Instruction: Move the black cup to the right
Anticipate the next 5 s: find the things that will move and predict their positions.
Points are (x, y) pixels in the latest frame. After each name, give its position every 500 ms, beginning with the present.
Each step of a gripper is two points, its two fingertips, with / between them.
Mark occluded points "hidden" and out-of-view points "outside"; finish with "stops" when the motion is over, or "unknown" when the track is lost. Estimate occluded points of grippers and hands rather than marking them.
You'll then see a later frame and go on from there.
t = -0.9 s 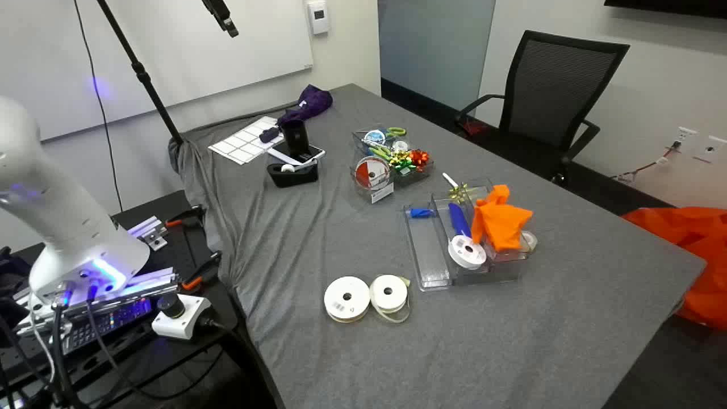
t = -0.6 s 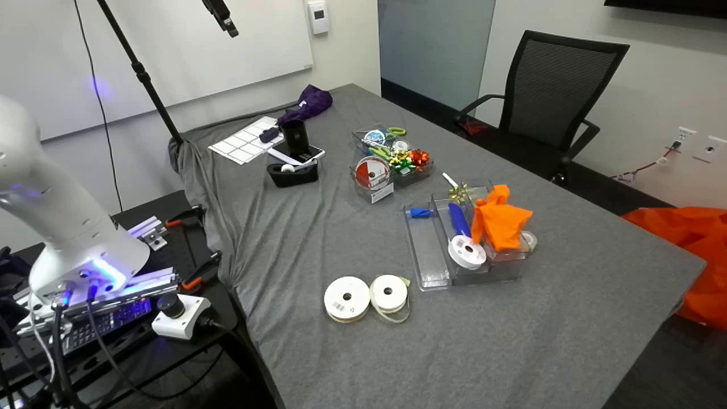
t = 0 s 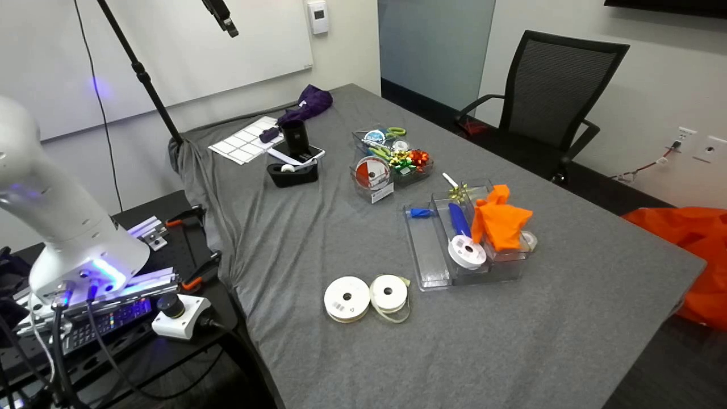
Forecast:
gripper: (236, 33)/(227, 27) (236, 33)/(227, 27) (236, 33)/(228, 28) (256, 51)/(253, 39) (272, 88)/(273, 73) (284, 114)/(288, 99) (288, 118)/(291, 104) (284, 128)/(289, 113) (287, 136)/(293, 121) (289, 145)/(296, 130) (289, 148)/(294, 137)

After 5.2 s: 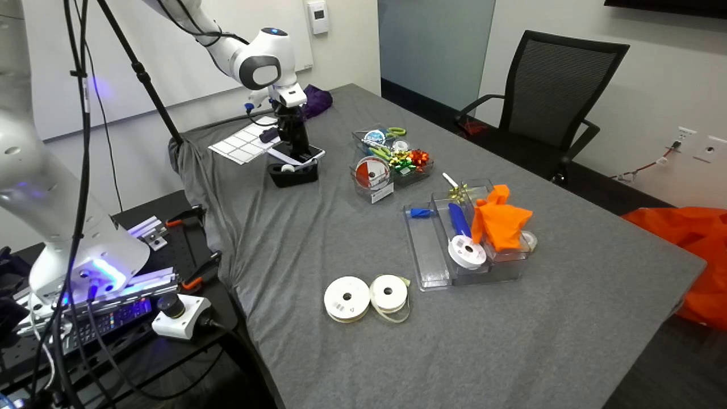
black cup: (295, 137) (295, 138) (294, 136) (285, 129) (267, 131) (265, 139) (265, 148) (269, 155) (284, 165) (294, 176) (299, 185)
gripper: (290, 147)/(293, 140) (293, 143)/(293, 142) (291, 142)/(292, 141) (284, 135)/(284, 134) (267, 136)/(267, 135) (264, 146)/(264, 145) (267, 155)/(267, 154) (269, 158)/(269, 157) (288, 172)/(288, 171) (296, 186)/(295, 185) (300, 195)/(300, 193)

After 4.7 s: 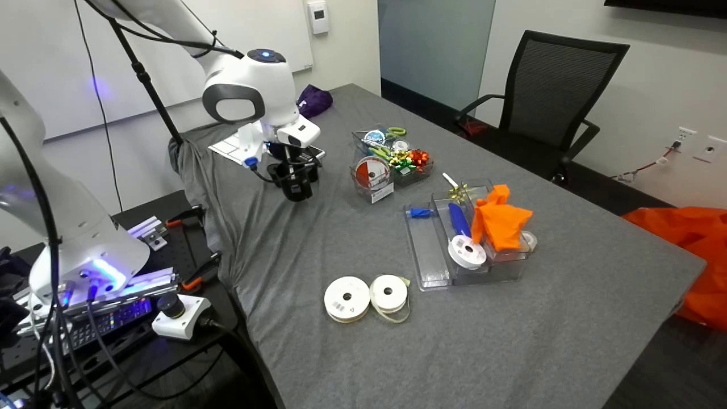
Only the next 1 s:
gripper: (297, 190)/(296, 189) (302, 197)/(302, 195) (307, 201)/(304, 188)

